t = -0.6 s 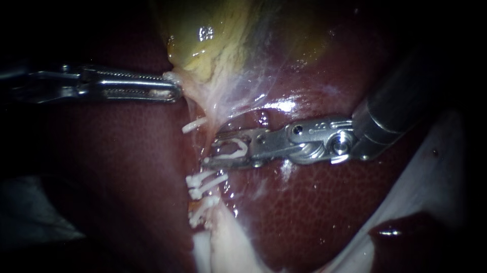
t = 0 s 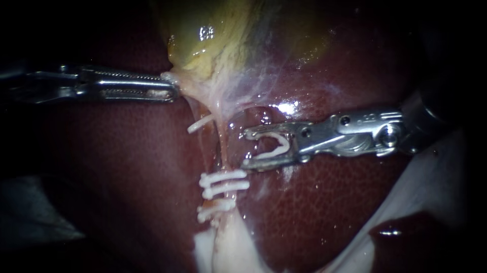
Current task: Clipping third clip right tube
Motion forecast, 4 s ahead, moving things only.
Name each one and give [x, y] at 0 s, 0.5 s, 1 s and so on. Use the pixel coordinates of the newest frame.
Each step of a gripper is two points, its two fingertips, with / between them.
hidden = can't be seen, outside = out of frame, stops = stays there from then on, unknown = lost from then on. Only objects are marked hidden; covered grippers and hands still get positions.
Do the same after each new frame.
white surgical clip: [270, 146] [262, 147] [252, 148] [237, 150] [225, 144] [210, 136] [206, 139] [204, 143] [207, 147]
right gripper: [246, 133]/[243, 165] [237, 135]/[236, 165] [226, 137]/[228, 166] [211, 140]/[215, 170] [198, 131]/[202, 163] [181, 122]/[184, 155] [178, 131]/[181, 155] [177, 143]/[180, 156] [181, 147]/[183, 159]

